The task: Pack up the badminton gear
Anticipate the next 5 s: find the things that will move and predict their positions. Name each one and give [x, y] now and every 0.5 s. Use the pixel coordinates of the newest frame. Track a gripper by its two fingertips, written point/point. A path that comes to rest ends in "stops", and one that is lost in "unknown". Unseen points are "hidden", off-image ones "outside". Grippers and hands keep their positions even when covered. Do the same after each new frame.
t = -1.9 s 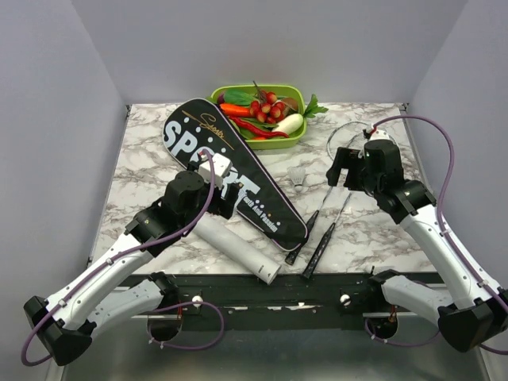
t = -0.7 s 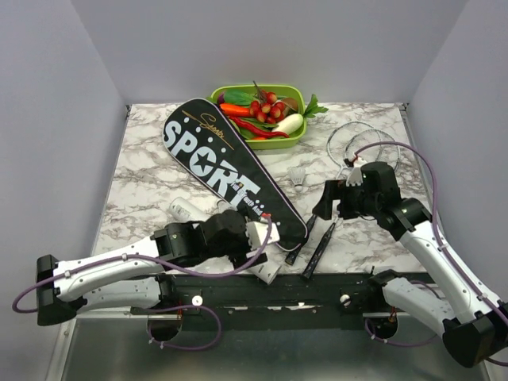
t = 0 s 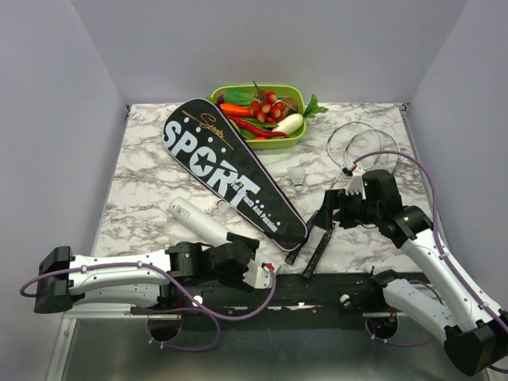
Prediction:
white shuttlecock tube: [225, 240] [225, 240] [225, 240] [225, 237] [224, 236] [219, 252] [215, 259] stops
clear tube lid: [272, 274] hidden hidden hidden hidden [285, 232] [282, 237] [280, 239] [280, 238] [282, 227] [288, 219]
robot's left gripper: [246, 241]/[241, 269] [256, 248]/[248, 274] [265, 251]/[255, 276] [267, 252]/[259, 272] [267, 234]/[265, 257] [257, 231]/[265, 253] [260, 233]/[269, 255] [262, 235]/[271, 257] [260, 233]/[269, 255] [260, 230]/[270, 252] [258, 228]/[269, 250]
robot's right gripper: [312, 221]/[332, 218] [309, 224]/[328, 221] [309, 231]/[326, 226] [310, 233]/[325, 228] [313, 228]/[330, 224] [312, 229]/[325, 222] [290, 242]/[298, 235] [275, 236]/[280, 232] [269, 236]/[269, 236] [275, 233]/[275, 233] [288, 212]/[288, 212]

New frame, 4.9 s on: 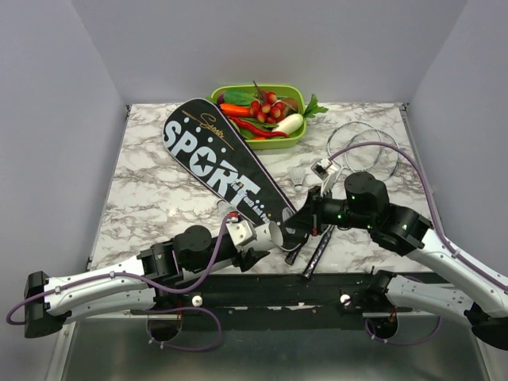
robot's left gripper: [259, 229]/[270, 251] [252, 223]/[264, 244] [249, 220]/[263, 240] [246, 217]/[261, 237] [246, 218]/[262, 237] [252, 226]/[265, 247] [259, 236]/[270, 259] [259, 236]/[270, 258] [259, 234]/[272, 255] [259, 232]/[273, 253] [254, 228]/[268, 249]
robot's right gripper: [285, 222]/[285, 222] [316, 189]/[316, 189] [355, 203]/[355, 203] [353, 209]/[355, 210] [354, 199]/[370, 209] [374, 229]/[388, 246] [375, 243]/[389, 267] [374, 250]/[389, 269] [376, 259]/[378, 261] [374, 238]/[374, 238] [379, 205]/[396, 226]

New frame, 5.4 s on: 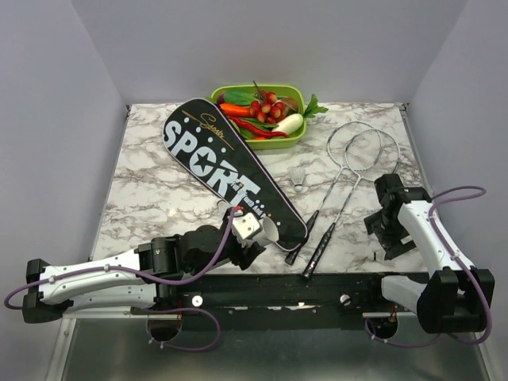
white shuttlecock: [383, 256] [383, 256] [381, 253] [379, 248] hidden hidden hidden [332, 209] [332, 209] [330, 211] [329, 212]
robot's right gripper: [373, 235]/[387, 258] [369, 243]/[381, 266] [370, 244]/[377, 258] [372, 246]/[376, 252] [365, 221]/[369, 227] [329, 211]/[333, 217] [321, 213]/[333, 225] [328, 170]/[348, 177] [327, 185]/[344, 187] [320, 193]/[336, 196] [324, 206]/[324, 206]

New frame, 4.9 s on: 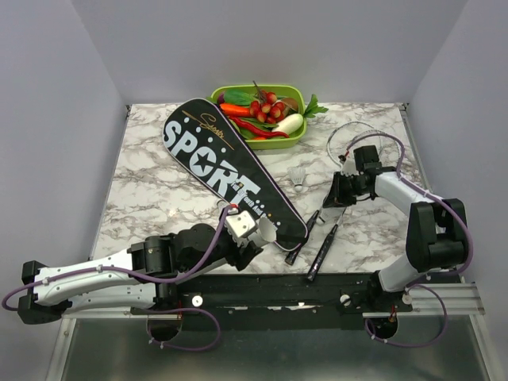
white shuttlecock tube: [217, 256] [221, 258] [232, 259] [247, 261] [256, 269] [256, 262] [253, 257] [245, 258] [241, 257] [236, 255] [230, 252]
white shuttlecock: [328, 214] [336, 198] [338, 201] [325, 217] [317, 217] hidden hidden hidden hidden hidden hidden
robot's left gripper: [248, 227]/[262, 248] [253, 229]/[267, 250] [266, 234]/[279, 254] [286, 224]/[302, 242] [287, 226]/[304, 243] [294, 225]/[307, 246] [296, 226]/[306, 249] [286, 228]/[295, 251] [279, 228]/[288, 251] [270, 224]/[281, 247] [257, 221]/[269, 243]
robot's right gripper: [324, 206]/[325, 206] [333, 190]/[333, 190] [340, 194]/[340, 194] [331, 208]/[331, 208] [312, 214]/[312, 214] [304, 217]/[304, 217] [297, 235]/[297, 235] [297, 231]/[304, 228] [299, 184]/[315, 183] [291, 153]/[309, 151] [278, 147]/[295, 144]

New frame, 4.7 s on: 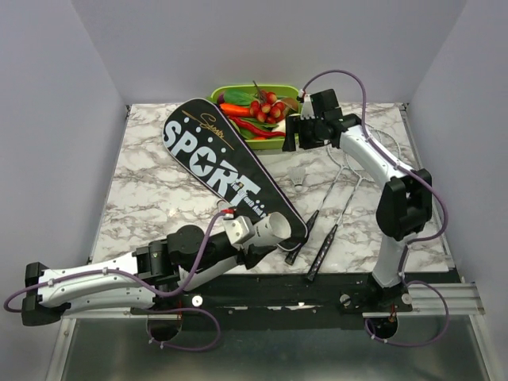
white shuttlecock: [298, 178] [298, 178] [299, 181] [300, 184] [299, 188] [308, 173] [319, 180] [316, 217] [300, 229] [291, 233] hidden
robot's left gripper: [265, 223]/[277, 246] [256, 220]/[268, 242] [253, 219]/[265, 242] [253, 220]/[265, 242] [256, 221]/[268, 244] [258, 221]/[270, 244] [270, 227]/[282, 249] [274, 231]/[284, 252] [275, 231]/[285, 252] [275, 232]/[285, 254] [271, 232]/[281, 254]
robot's right gripper: [284, 150]/[301, 147] [278, 151]/[294, 148] [281, 166]/[297, 163] [289, 183]/[305, 181] [296, 189]/[305, 188] [305, 180]/[305, 180] [323, 174]/[323, 174] [325, 220]/[325, 220] [306, 231]/[306, 231] [283, 242]/[283, 242] [273, 243]/[279, 240]

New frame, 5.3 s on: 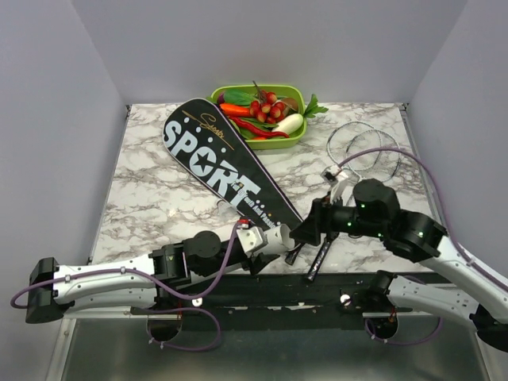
white shuttlecock tube: [231, 259] [220, 247] [201, 236] [199, 236] [196, 236] [195, 237] [194, 237] [202, 242] [215, 251] [226, 261] [227, 268]
white shuttlecock: [226, 209] hidden hidden hidden hidden hidden hidden hidden hidden [317, 213] [310, 247]
robot's left gripper: [270, 232]/[280, 254] [233, 203]/[253, 217] [209, 197]/[231, 207] [208, 198]/[230, 209] [206, 199]/[228, 210] [204, 199]/[226, 210] [204, 200]/[226, 210] [204, 200]/[226, 211] [235, 209]/[253, 226] [268, 237]/[277, 260] [272, 246]/[279, 269]
robot's right gripper: [290, 233]/[301, 226] [289, 218]/[303, 220] [246, 212]/[258, 219] [219, 203]/[229, 212] [217, 209]/[226, 218] [219, 204]/[223, 210] [226, 203]/[228, 206] [231, 198]/[231, 198] [272, 183]/[272, 183] [328, 218]/[328, 218] [315, 250]/[315, 250]

